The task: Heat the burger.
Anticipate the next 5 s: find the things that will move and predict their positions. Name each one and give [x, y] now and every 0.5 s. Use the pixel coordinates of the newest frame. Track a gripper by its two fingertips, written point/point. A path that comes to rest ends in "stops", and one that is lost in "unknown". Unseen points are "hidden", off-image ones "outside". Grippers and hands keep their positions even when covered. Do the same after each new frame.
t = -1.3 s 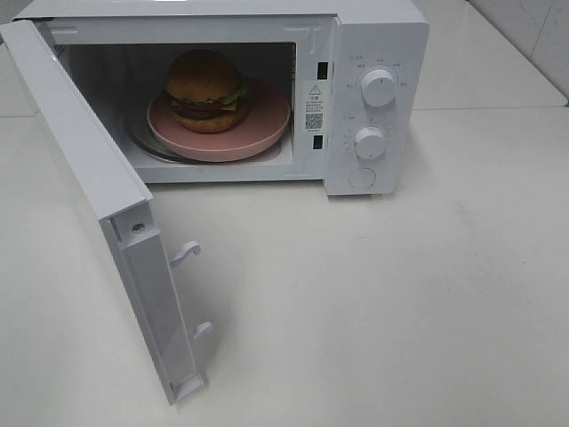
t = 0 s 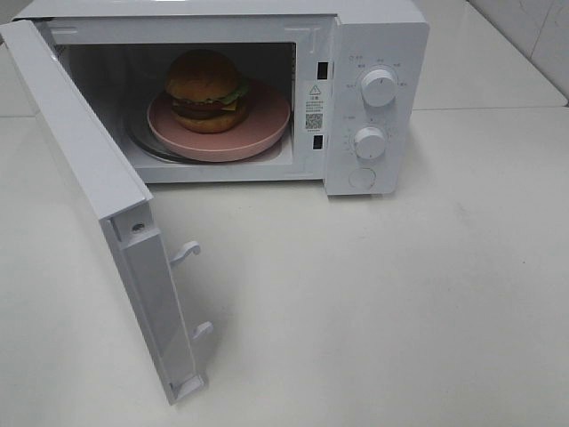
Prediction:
white microwave door: [108, 203] [108, 203] [108, 203] [108, 203] [108, 203] [108, 203] [113, 200] [136, 180] [169, 135] [183, 114] [184, 112]
left gripper: outside outside outside outside outside outside [27, 167]/[43, 212] [77, 156]/[95, 200] [136, 152]/[154, 194] [192, 143]/[211, 182] [250, 130]/[268, 168]

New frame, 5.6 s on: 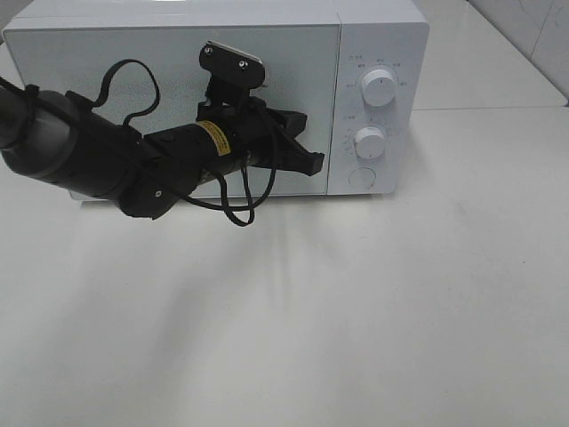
left gripper: [305, 121]/[322, 161] [324, 96]/[346, 134] [334, 136]/[341, 171] [259, 158]/[253, 206] [182, 148]/[176, 210] outside outside outside outside outside outside

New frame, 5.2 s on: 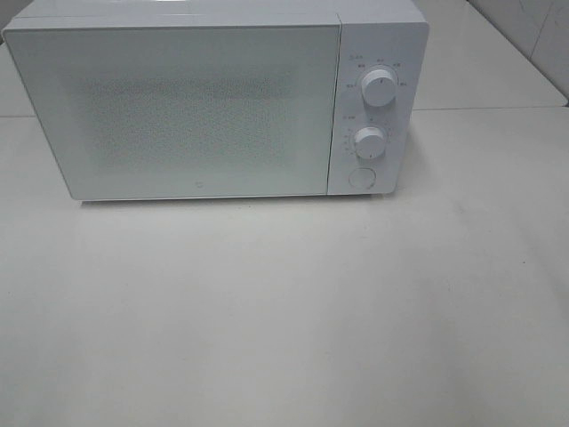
right gripper: outside [522, 84]/[533, 82] [474, 113]/[511, 114] [426, 142]/[489, 147] [382, 165]/[465, 172] [357, 162]/[437, 168] [350, 147]/[423, 151] [345, 137]/[414, 142] [341, 140]/[407, 143] [346, 144]/[394, 146] [355, 140]/[384, 147]

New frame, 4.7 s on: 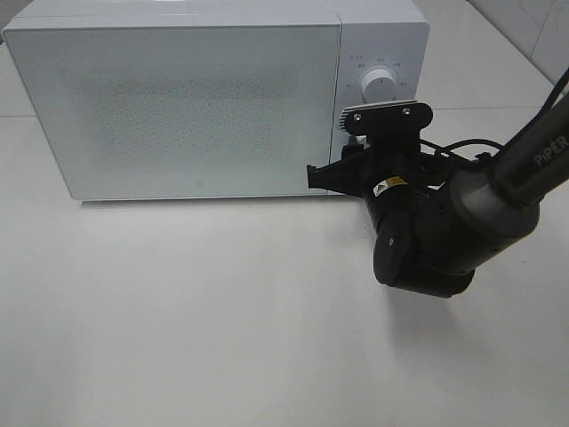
right gripper: [354, 143]/[385, 145] [355, 138]/[384, 149] [360, 132]/[378, 154] [365, 129]/[373, 157] [366, 127]/[368, 158] [359, 126]/[362, 161] [353, 123]/[358, 162] [354, 111]/[363, 160] [341, 154]/[325, 193] [364, 180]/[382, 174] [448, 212]/[466, 213]

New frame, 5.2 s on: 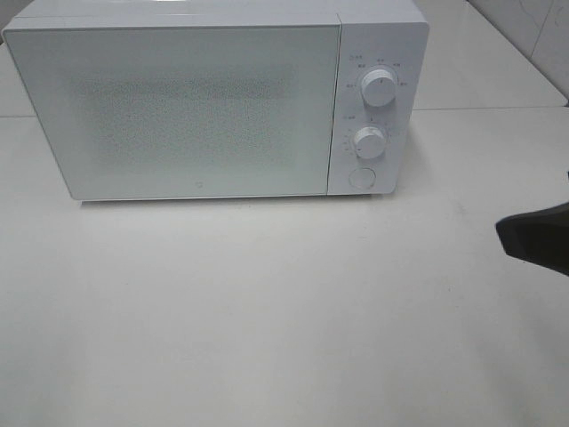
right gripper: [498, 227]/[507, 245] outside outside outside outside outside outside outside outside outside [505, 170]/[507, 179]

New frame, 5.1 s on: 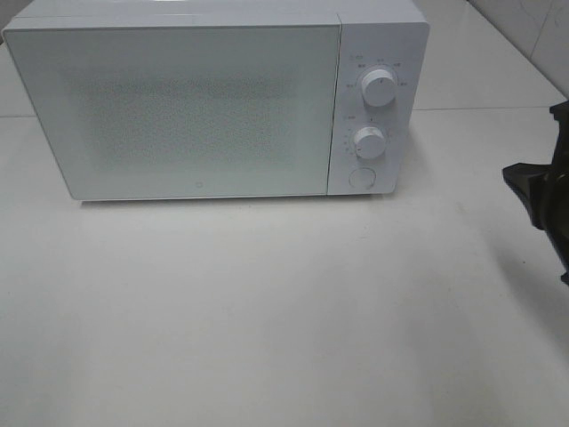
white microwave door: [184, 110] [184, 110] [184, 110] [184, 110] [184, 110] [184, 110] [184, 110] [168, 135] [137, 180] [117, 197] [116, 197]
right gripper: [505, 170]/[507, 179] [421, 183]/[422, 192] [382, 184]/[384, 192] [365, 182]/[367, 190] [360, 176]/[361, 184] [359, 172]/[360, 181] [358, 174]/[359, 182] [356, 174]/[357, 182] [355, 174]/[356, 182] [357, 174]/[358, 182] [358, 181]/[360, 189]

